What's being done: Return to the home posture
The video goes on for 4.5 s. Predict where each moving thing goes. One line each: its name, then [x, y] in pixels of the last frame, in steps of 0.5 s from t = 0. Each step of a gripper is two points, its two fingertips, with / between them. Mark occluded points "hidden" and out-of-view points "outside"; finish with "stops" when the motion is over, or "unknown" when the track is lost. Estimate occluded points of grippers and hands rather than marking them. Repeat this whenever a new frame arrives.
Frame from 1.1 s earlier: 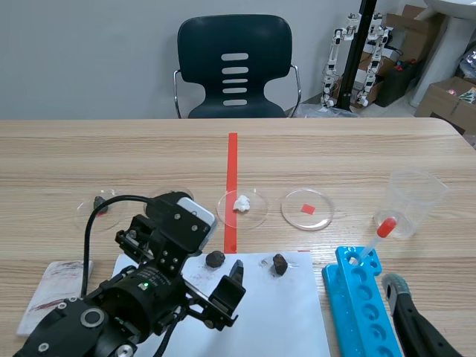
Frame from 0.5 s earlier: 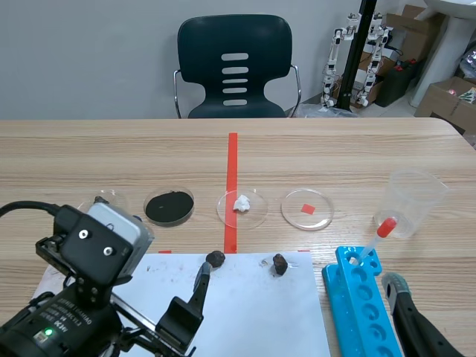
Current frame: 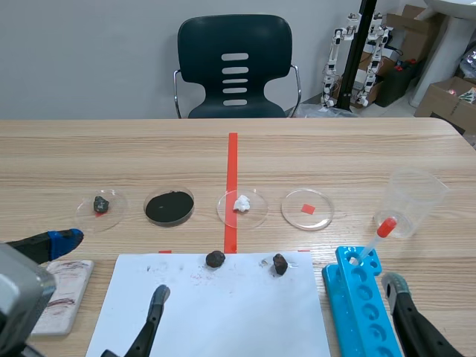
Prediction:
left gripper: [80, 234]/[164, 288] [65, 237]/[159, 302] [62, 216]/[161, 283] [62, 213]/[161, 280] [62, 211]/[161, 279] [68, 202]/[167, 269] [76, 193]/[176, 259] [77, 194]/[177, 261] [82, 196]/[180, 264] [86, 199]/[184, 267]
right gripper: [389, 277]/[475, 231] [389, 277]/[475, 231] [389, 277]/[475, 231] [388, 279]/[475, 232] [385, 288]/[475, 241] [389, 301]/[474, 253] [393, 315]/[475, 265] stops

